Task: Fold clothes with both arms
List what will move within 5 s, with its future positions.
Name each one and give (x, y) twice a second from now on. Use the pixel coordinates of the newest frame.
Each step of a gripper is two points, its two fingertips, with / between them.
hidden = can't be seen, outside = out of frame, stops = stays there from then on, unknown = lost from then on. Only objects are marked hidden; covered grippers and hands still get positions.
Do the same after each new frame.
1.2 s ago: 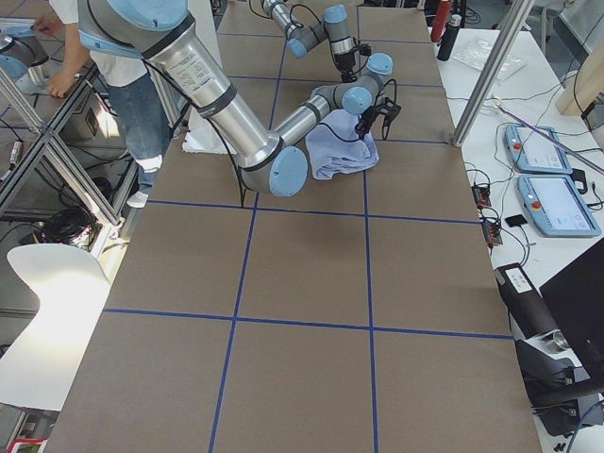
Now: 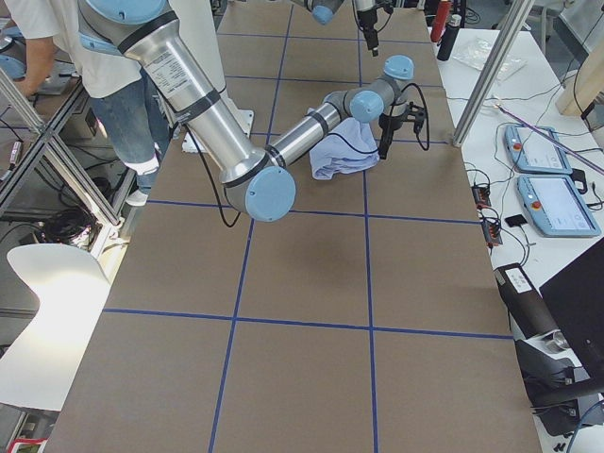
robot's left gripper: (371, 50)/(375, 56) (363, 14)/(363, 23) outside outside outside outside/(337, 3) stops
robot's right gripper: (389, 141)/(383, 160) (383, 194)/(386, 217) (353, 259)/(359, 288) (342, 284)/(343, 315) (341, 285)/(341, 318) (336, 278)/(333, 311) (330, 289)/(325, 322) stops

